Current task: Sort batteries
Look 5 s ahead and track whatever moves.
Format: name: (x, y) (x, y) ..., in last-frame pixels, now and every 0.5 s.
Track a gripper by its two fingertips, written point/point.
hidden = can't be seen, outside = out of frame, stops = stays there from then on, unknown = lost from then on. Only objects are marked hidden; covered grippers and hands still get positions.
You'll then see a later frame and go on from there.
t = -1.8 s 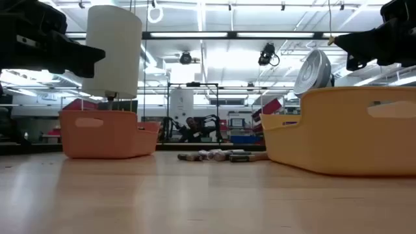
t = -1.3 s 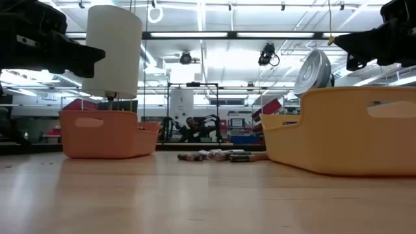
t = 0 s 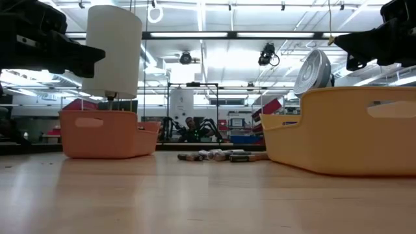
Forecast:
robot's left gripper: (103, 55)/(102, 55) (103, 55)/(102, 55) (103, 37)/(103, 36) (102, 23)/(102, 22) outside (93, 1)/(92, 0) outside (168, 24)/(168, 24) (184, 51)/(184, 51) (189, 91)/(189, 91) (201, 115)/(201, 115)
robot's right gripper: (337, 41)/(336, 41) (337, 41)/(336, 41) (337, 41)/(336, 41) (342, 13)/(341, 14) (344, 5)/(344, 5) (345, 1)/(345, 2) outside (310, 13)/(310, 13) (307, 13)/(307, 13) (308, 18)/(308, 18) (308, 19)/(308, 19)

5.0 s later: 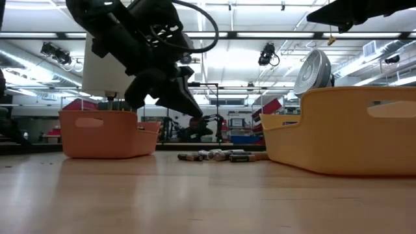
robot's left gripper: (201, 115)/(201, 115) (208, 105)/(208, 105) (206, 111)/(206, 111) (212, 121)/(212, 121) (210, 132)/(210, 132) (204, 138)/(204, 139) (205, 139)/(204, 140) (205, 140)/(203, 141) (206, 139)/(203, 142) (206, 138)/(204, 141) (207, 137)/(206, 139)
robot's right gripper: (308, 19)/(308, 19) (306, 22)/(306, 22) (306, 23)/(306, 23) (307, 26)/(307, 26) stops

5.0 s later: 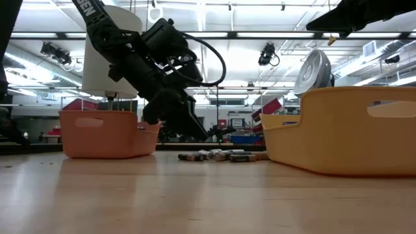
silver battery: (207, 155) (207, 155) (207, 155) (207, 155) (206, 155) (205, 156) (205, 156) (205, 156) (205, 135) (204, 110) (187, 82)
black and copper battery: (186, 157) (186, 157) (186, 157) (186, 157) (182, 158) (160, 159) (134, 161) (109, 163) (104, 164) (105, 164) (111, 163)
black and copper battery: (195, 157) (195, 157) (195, 157) (195, 157) (192, 158) (174, 159) (154, 160) (138, 162) (133, 162) (131, 162) (130, 162)
dark battery with silver end: (200, 156) (200, 156) (200, 156) (200, 156) (198, 156) (187, 158) (184, 157) stops
robot's left gripper: (207, 137)/(206, 139) (211, 148)/(209, 149) (211, 149)/(209, 150) (217, 143)/(214, 144) (207, 151)/(204, 154) (201, 158)/(197, 160) (200, 158)/(198, 160) (201, 158)/(199, 159) (205, 154)/(204, 155) (210, 122)/(209, 122) (184, 80)/(183, 79)

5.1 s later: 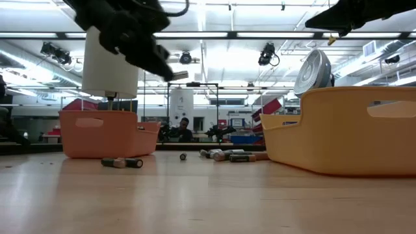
silver battery: (179, 76) (141, 98) (129, 108) hidden hidden hidden hidden hidden hidden hidden hidden
black and copper battery: (113, 162) (120, 162) stops
robot's left gripper: (173, 79)/(172, 78) (136, 99)/(136, 99) (122, 107)/(123, 107) (112, 123)/(114, 123) (113, 126)/(115, 126) (111, 127)/(113, 127) (113, 127)/(113, 128) (123, 127)/(123, 127) (121, 141)/(121, 142) stops

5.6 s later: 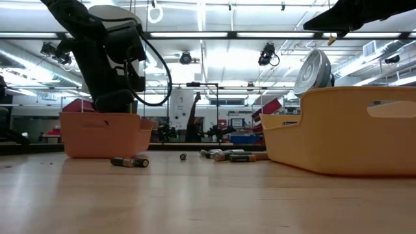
robot's left gripper: (124, 138)/(125, 139) (124, 138)/(125, 139) (124, 138)/(126, 139) (130, 135)/(132, 135) (143, 124)/(143, 124) (130, 128)/(129, 126) (118, 128)/(115, 125) (131, 122)/(129, 120) (158, 100)/(157, 97) (199, 75)/(200, 73) (208, 115)/(209, 115)

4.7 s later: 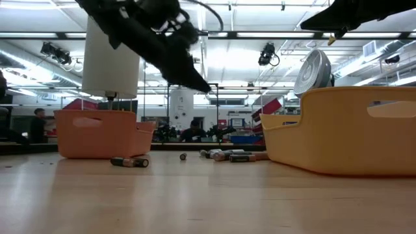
orange plastic basket: (104, 134) (104, 134) (100, 133) (97, 133) (94, 133) stops
silver battery: (205, 153) (205, 153) (205, 153) (205, 153) (205, 153) (205, 153) (205, 153) (205, 153) (201, 153) (197, 153) (194, 153)
robot's left gripper: (209, 92)/(210, 91) (207, 126)/(210, 126) (203, 138)/(206, 138) (199, 138)/(206, 136) (194, 143)/(203, 139) (197, 146)/(207, 142) (197, 148)/(206, 145) (197, 147)/(206, 144) (196, 153)/(206, 151) (195, 155)/(204, 153) (197, 155)/(203, 155)

